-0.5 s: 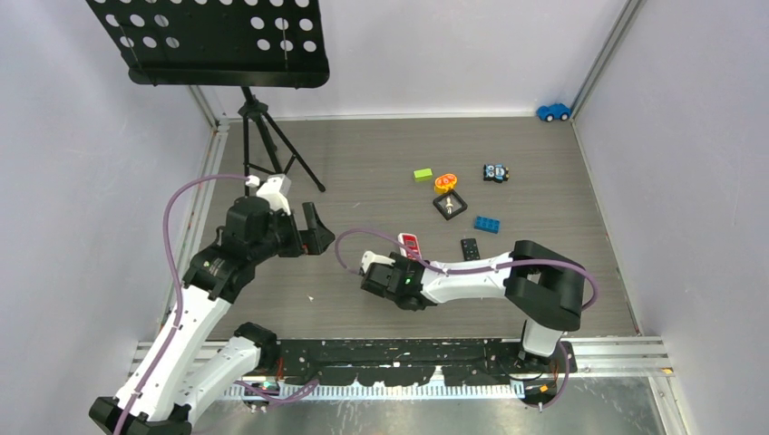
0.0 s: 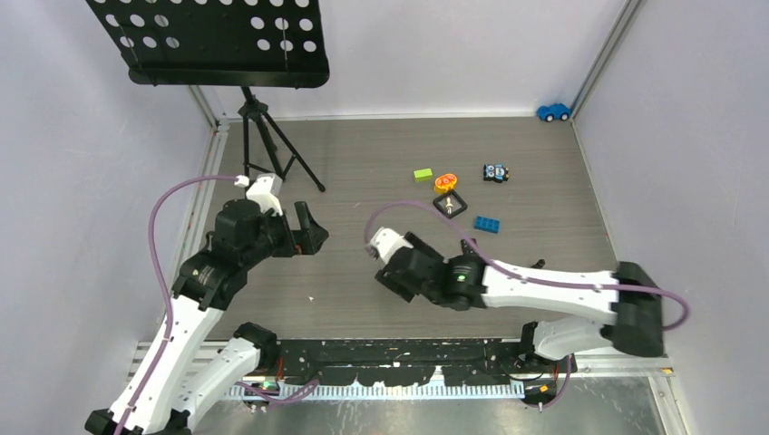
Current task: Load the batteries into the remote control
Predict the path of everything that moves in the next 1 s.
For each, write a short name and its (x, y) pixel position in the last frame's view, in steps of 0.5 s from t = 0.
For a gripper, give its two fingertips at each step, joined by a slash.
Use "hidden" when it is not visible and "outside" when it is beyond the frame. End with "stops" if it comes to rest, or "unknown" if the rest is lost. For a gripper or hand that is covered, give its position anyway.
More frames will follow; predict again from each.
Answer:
robot's left gripper: (292, 232)/(326, 231) (277, 232)/(312, 235) (261, 234)/(298, 239)
robot's right gripper: (401, 278)/(418, 254) (552, 204)/(587, 213) (581, 209)/(617, 226)

